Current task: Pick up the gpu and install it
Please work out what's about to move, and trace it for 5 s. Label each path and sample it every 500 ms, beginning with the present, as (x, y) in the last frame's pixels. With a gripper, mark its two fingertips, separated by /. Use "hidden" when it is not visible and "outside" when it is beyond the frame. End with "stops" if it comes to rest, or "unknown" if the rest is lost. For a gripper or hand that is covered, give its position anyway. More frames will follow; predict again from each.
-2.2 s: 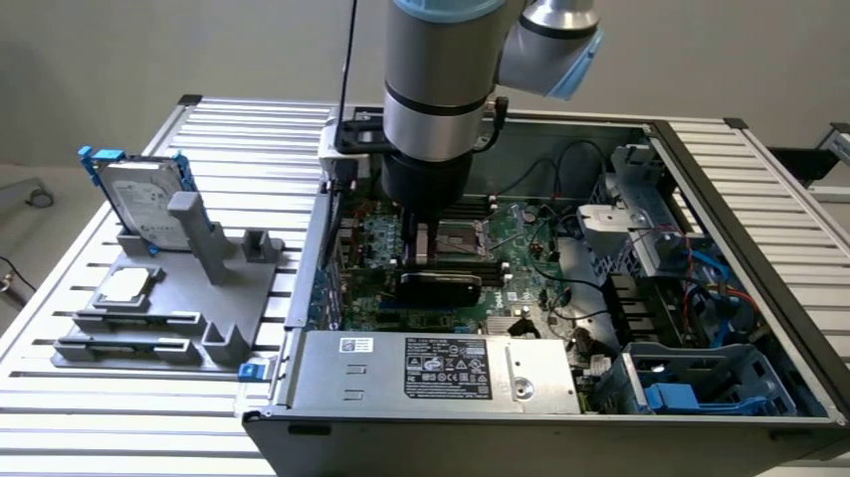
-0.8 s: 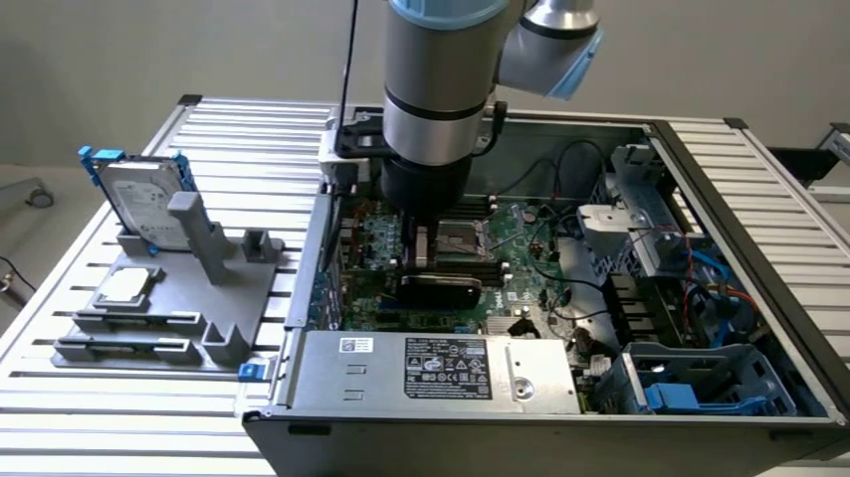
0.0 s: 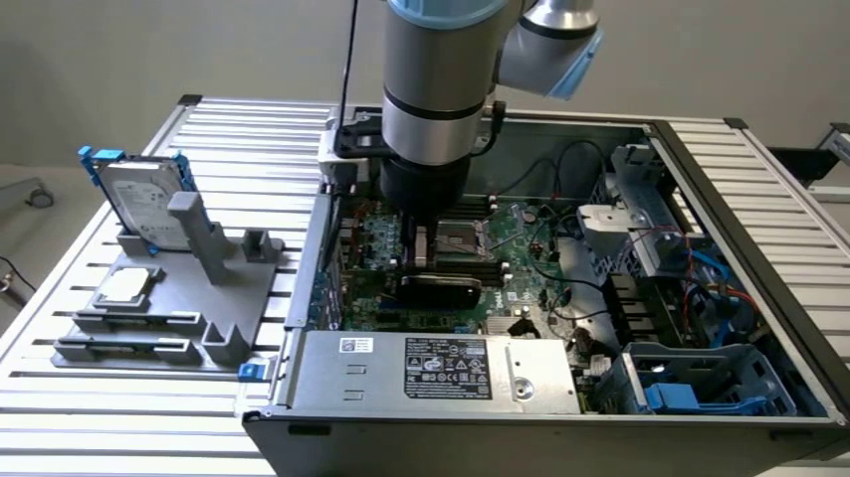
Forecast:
gripper: (410, 269)/(410, 270) (410, 261)/(410, 262) (407, 259)/(407, 260) (396, 259)/(396, 260) (385, 260)/(385, 261) (375, 262)/(375, 262) (369, 263)/(369, 263) (366, 261)/(366, 261) (361, 262)/(361, 262) (355, 262)/(355, 263) (353, 260)/(353, 260)

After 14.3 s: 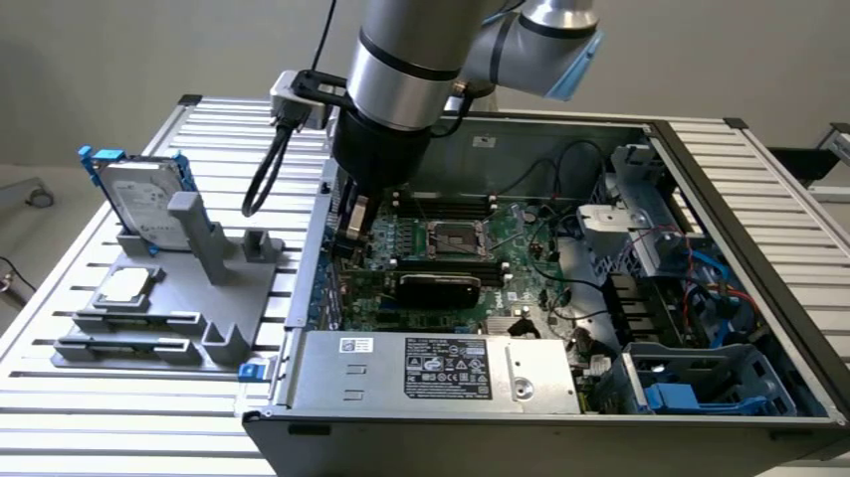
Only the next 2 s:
gripper: (343, 253)/(343, 253) (343, 250)/(343, 250) (348, 247)/(347, 247) (357, 248)/(357, 248) (371, 249)/(371, 250)

